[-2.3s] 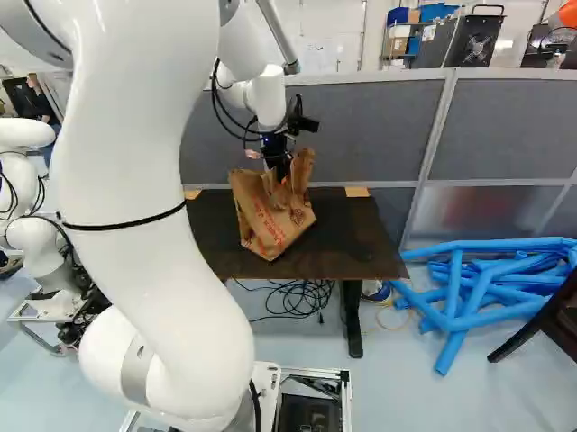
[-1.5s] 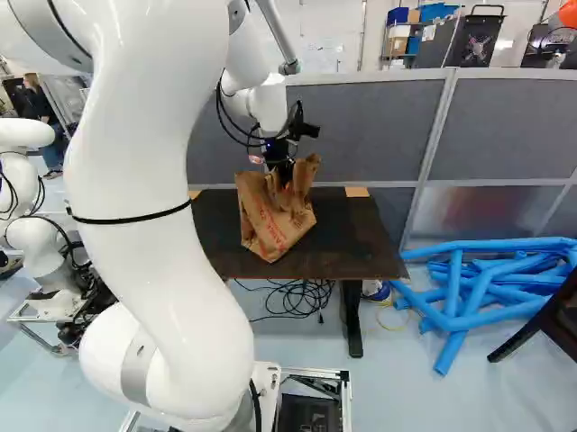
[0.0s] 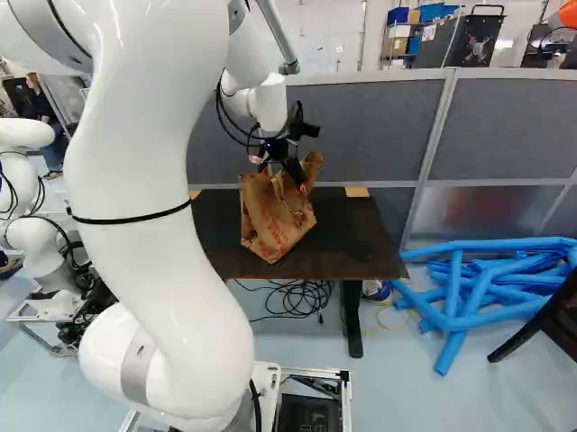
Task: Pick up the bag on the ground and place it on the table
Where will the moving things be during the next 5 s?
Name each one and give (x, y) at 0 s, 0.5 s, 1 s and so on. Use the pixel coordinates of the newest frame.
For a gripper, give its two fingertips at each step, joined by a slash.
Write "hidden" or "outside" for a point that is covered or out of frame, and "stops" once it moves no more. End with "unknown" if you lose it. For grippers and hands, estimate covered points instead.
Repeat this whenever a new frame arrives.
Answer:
brown paper bag: (278, 212) (278, 212) (278, 212) (278, 212) (278, 212) (278, 212) (278, 212) (280, 203) (284, 193) (287, 183) (289, 178)
black gripper with orange fingertips: (269, 177)/(305, 193) (265, 172)/(303, 188) (261, 167)/(298, 183) (256, 162)/(292, 177) (252, 157)/(288, 171) (248, 151)/(286, 165) stops

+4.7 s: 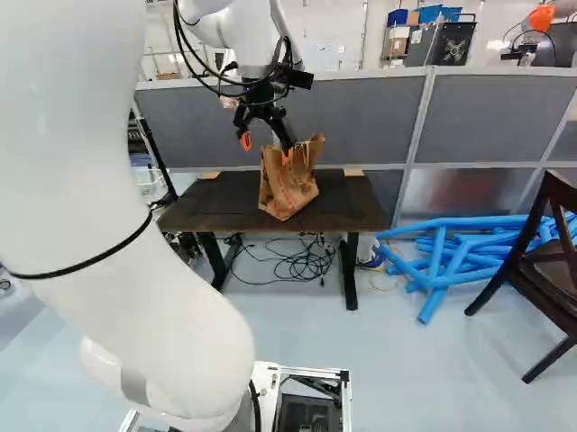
black gripper with orange fingertips: (247, 150)/(285, 165) (247, 150)/(285, 165) (247, 150)/(285, 165) (248, 152)/(286, 165) (249, 154)/(287, 167) (251, 159)/(290, 172) (254, 167)/(293, 179) (255, 175)/(296, 186) (256, 185)/(297, 193) (255, 191)/(296, 199) (254, 196)/(295, 204)

